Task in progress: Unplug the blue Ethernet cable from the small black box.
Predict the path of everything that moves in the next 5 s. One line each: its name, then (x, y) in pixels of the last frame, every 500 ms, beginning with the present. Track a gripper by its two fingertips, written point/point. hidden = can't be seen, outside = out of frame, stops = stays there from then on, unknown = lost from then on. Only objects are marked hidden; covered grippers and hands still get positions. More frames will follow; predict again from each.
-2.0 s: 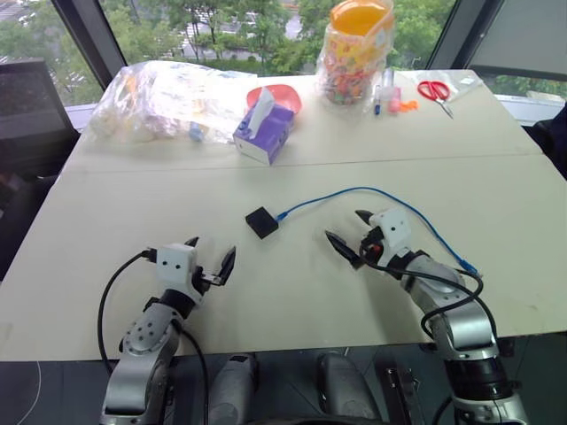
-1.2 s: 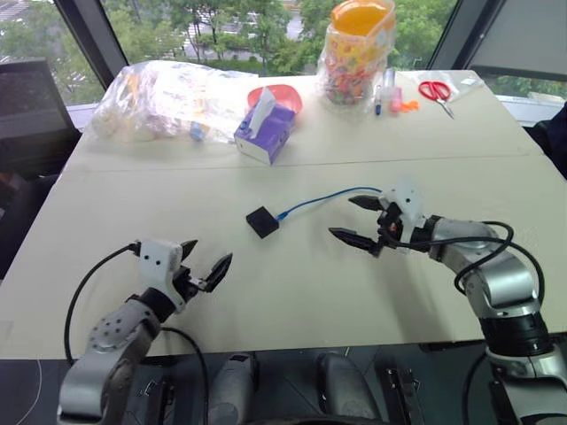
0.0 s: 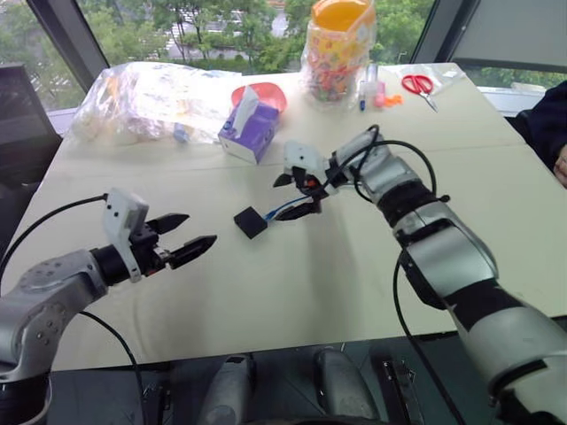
small black box: (251, 222) (247, 222) (246, 200) (245, 173) (245, 182) (245, 185) (246, 192) (244, 204) (242, 195) stops
blue Ethernet cable: (377, 193) (374, 193) (372, 193) (370, 194) (369, 205) (370, 206) (370, 209) (369, 209) (366, 209) stops
left gripper: (190, 216)/(217, 236) (186, 220)/(217, 240) (188, 215)/(219, 234) (190, 207)/(221, 224) (229, 186)/(251, 205) (236, 187)/(256, 205) (246, 189)/(250, 194) (243, 201)/(246, 205) (240, 194)/(244, 198) stops
right gripper: (273, 186)/(274, 219) (272, 199)/(273, 231) (268, 190)/(269, 209) (265, 177)/(265, 181) (268, 180)/(269, 188) (269, 182)/(270, 190) (269, 188)/(271, 196) (269, 163)/(272, 210) (276, 158)/(274, 201) (270, 182)/(269, 199) (268, 185)/(267, 204)

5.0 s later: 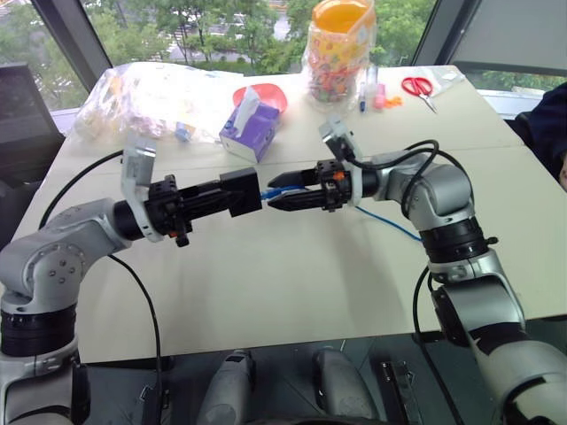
small black box: (241, 192) (241, 192) (243, 196) (241, 191) (244, 197) (247, 203) (249, 210) (245, 211) stops
blue Ethernet cable: (363, 211) (363, 213) (364, 216) (353, 228) (358, 228) (363, 228) (367, 228) (365, 228) stops
left gripper: (240, 191)/(244, 196) (240, 191)/(244, 196) (242, 195)/(245, 199) (238, 191)/(243, 197) (241, 197)/(245, 202) (243, 202)/(247, 207) (245, 208)/(250, 213) (242, 210)/(246, 215) stops
right gripper: (268, 185)/(267, 204) (268, 193)/(266, 202) (268, 197)/(267, 205) (272, 193)/(269, 201) (271, 191)/(270, 200) (271, 189)/(271, 199) (273, 187)/(275, 197) (279, 188)/(283, 200) (274, 205)/(273, 223) (268, 205)/(268, 223) (285, 199)/(285, 207)

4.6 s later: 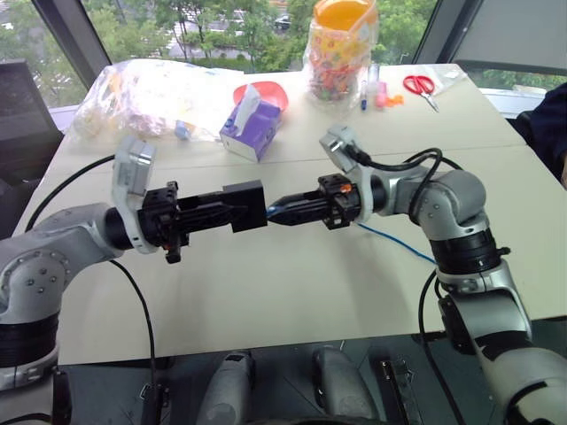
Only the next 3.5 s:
small black box: (245, 205) (243, 210) (243, 214) (251, 212) (259, 211) stops
left gripper: (242, 205)/(246, 210) (240, 209)/(244, 214) (240, 212)/(245, 217) (249, 209)/(254, 215) (258, 206)/(263, 213) (258, 206)/(265, 215) (238, 209)/(257, 225) (215, 210)/(243, 230)
right gripper: (268, 209)/(268, 219) (290, 196)/(289, 203) (311, 180)/(309, 185) (336, 152)/(321, 156) (361, 123)/(333, 127) (368, 118)/(333, 121) (365, 130)/(331, 138) (367, 145)/(334, 158)

